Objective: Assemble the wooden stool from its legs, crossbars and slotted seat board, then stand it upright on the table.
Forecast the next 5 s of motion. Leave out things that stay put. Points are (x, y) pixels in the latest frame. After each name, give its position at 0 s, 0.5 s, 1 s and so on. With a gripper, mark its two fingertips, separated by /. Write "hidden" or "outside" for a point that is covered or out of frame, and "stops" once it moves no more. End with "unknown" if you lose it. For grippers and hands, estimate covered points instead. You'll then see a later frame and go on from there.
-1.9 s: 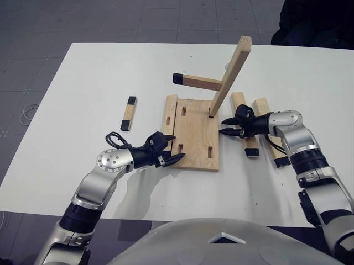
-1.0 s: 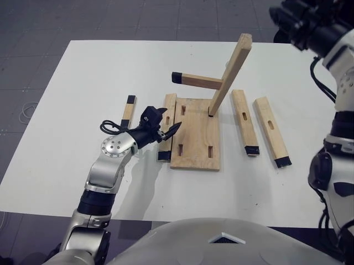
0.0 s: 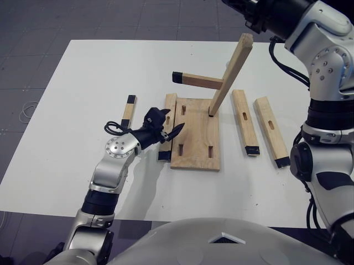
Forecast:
wooden stool leg: (272, 132) (272, 132) (272, 132) (272, 132) (272, 132) (272, 132) (272, 132) (287, 90) (287, 17) (249, 12) (202, 24)
left gripper: (170, 110)/(185, 123) (171, 112)/(186, 124) (173, 116)/(186, 129) (174, 117)/(188, 129) (168, 115)/(182, 127) (165, 115)/(180, 127) (165, 115)/(180, 127) (159, 108)/(174, 120) (134, 58)/(153, 65) (142, 46)/(157, 52) (159, 46)/(169, 51)
right gripper: (222, 0)/(231, 0) outside (204, 15)/(213, 7) outside (285, 84)/(298, 79) (281, 108)/(295, 103) (274, 148)/(290, 143) (285, 116)/(305, 115) (279, 21)/(298, 25) (254, 24)/(271, 25) (225, 55)/(239, 50)

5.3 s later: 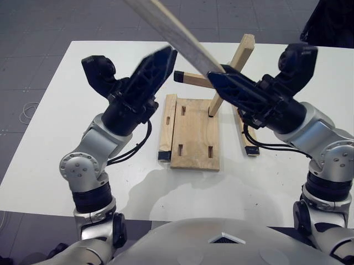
wooden stool leg: (174, 32) (186, 33) (189, 32) (190, 31) (184, 33) (167, 39) (154, 46) (152, 49) (152, 51) (147, 49) (145, 51)
left gripper: (170, 46)/(176, 51) (181, 66)/(186, 68) (183, 72)/(185, 71) (180, 69)/(183, 69) (182, 66)/(185, 66) (188, 61)/(187, 61) (185, 49)/(187, 52) (184, 46)/(188, 50) (189, 51)/(191, 54) (180, 43)/(185, 47) (181, 53)/(182, 52)
right gripper: (208, 73)/(220, 65) (203, 70)/(215, 61) (205, 67)/(217, 59) (205, 66)/(218, 58) (203, 71)/(215, 62) (198, 87)/(210, 77) (194, 101)/(206, 90) (194, 104)/(205, 94) (196, 107)/(206, 96) (195, 115)/(210, 98) (200, 129)/(210, 115)

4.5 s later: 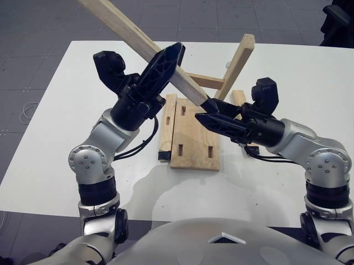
slotted wooden seat board: (196, 134) (196, 134) (196, 134) (196, 134) (196, 134) (196, 134) (206, 138) (215, 135) (221, 133) stops
wooden stool leg: (232, 74) (232, 74) (232, 74) (232, 74) (232, 74) (232, 74) (235, 73) (234, 68) (234, 66) stops
wooden crossbar with black ends: (199, 80) (199, 80) (199, 80) (199, 80) (199, 80) (199, 80) (202, 83) (206, 83) stops
wooden stool leg: (147, 49) (145, 51) (143, 52) (142, 53) (143, 53) (144, 54) (139, 54) (149, 62) (157, 70) (162, 77) (168, 80)
left gripper: (180, 43)/(185, 47) (181, 53)/(182, 52) (182, 62)/(180, 58) (183, 70)/(178, 62) (185, 70)/(179, 62) (186, 70)/(180, 63) (181, 71)/(174, 63) (188, 85)/(179, 76) (192, 95)/(181, 85) (192, 98)/(181, 89) (196, 99)/(185, 90)
right gripper: (195, 115)/(210, 98) (200, 129)/(210, 115) (206, 142)/(210, 132) (210, 152)/(210, 144) (211, 146)/(213, 139) (210, 156)/(210, 148) (226, 156)/(226, 147) (237, 145)/(237, 138) (244, 139)/(244, 132) stops

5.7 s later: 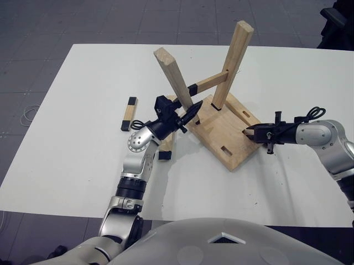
slotted wooden seat board: (222, 132) (222, 132) (222, 132) (223, 132) (222, 132) (222, 132) (220, 133) (220, 133) (217, 134) (214, 138) (211, 141)
wooden stool leg: (232, 65) (232, 65) (233, 65) (234, 65) (235, 65) (235, 65) (234, 66) (233, 66) (230, 66) (225, 70) (222, 73)
wooden crossbar with black ends: (207, 83) (207, 83) (208, 83) (210, 83) (210, 83) (210, 82) (209, 83) (209, 83) (205, 84) (200, 89) (197, 94)
wooden stool leg: (178, 84) (178, 87) (176, 92) (184, 88) (181, 89) (182, 86) (178, 85) (182, 88) (180, 92) (173, 93) (168, 95)
left gripper: (203, 101)/(191, 92) (203, 103)/(192, 94) (202, 107)/(193, 97) (206, 107)/(197, 97) (205, 107)/(195, 98) (205, 106)/(196, 97) (202, 106)/(193, 97) (204, 109)/(195, 99) (202, 111)/(193, 101) (197, 114)/(189, 104) (193, 117)/(185, 106)
right gripper: (246, 135)/(244, 130) (246, 135)/(244, 130) (246, 135)/(244, 130) (246, 136)/(245, 131) (246, 136)/(245, 131) (245, 137)/(244, 131) (244, 138)/(243, 131) (244, 138)/(243, 132) (242, 139)/(241, 132) (239, 142)/(239, 135) (236, 137)/(238, 129)

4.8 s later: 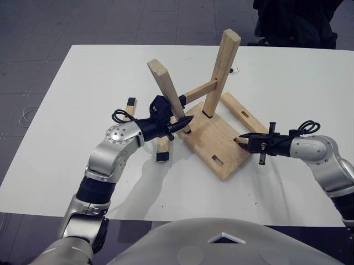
right gripper: (237, 144)/(238, 136) (233, 126)/(237, 119) (220, 65)/(221, 62) (183, 85)/(184, 83) (190, 91)/(191, 88) (267, 18)/(269, 18) (255, 38)/(257, 36) (222, 73)/(223, 69) (223, 81)/(224, 78) (234, 75)/(235, 72) (215, 72)/(217, 68)

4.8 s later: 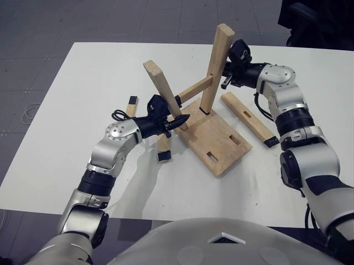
slotted wooden seat board: (208, 137) (206, 139) (205, 137) (205, 134) (208, 132) (210, 129) (213, 130) (210, 130) (213, 130) (217, 130) (217, 130)
wooden stool leg: (217, 68) (216, 70) (213, 68) (211, 66) (213, 63) (215, 58) (216, 59) (216, 59) (234, 63) (253, 66) (256, 67)
wooden crossbar with black ends: (194, 91) (191, 93) (190, 91) (189, 89) (192, 86) (194, 81) (196, 82) (195, 81) (209, 79) (223, 77) (225, 76)
wooden stool leg: (165, 94) (163, 96) (161, 94) (161, 93) (164, 91) (168, 84) (170, 86) (166, 84) (180, 76) (194, 67) (196, 65)
left gripper: (190, 115)/(181, 105) (188, 116)/(179, 107) (186, 115)/(178, 105) (186, 113)/(177, 104) (190, 110)/(180, 102) (192, 105)/(183, 98) (194, 112)/(179, 99) (169, 128)/(157, 115) (179, 119)/(167, 108) (188, 110)/(177, 101) outside
right gripper: (215, 68)/(216, 65) (216, 77)/(218, 74) (224, 72)/(226, 68) (234, 68)/(236, 64) (247, 68)/(248, 65) (246, 70)/(248, 68) (245, 71)/(247, 68) (241, 99)/(243, 97) (236, 110)/(237, 107) (230, 120)/(231, 118) (231, 120)/(232, 118)

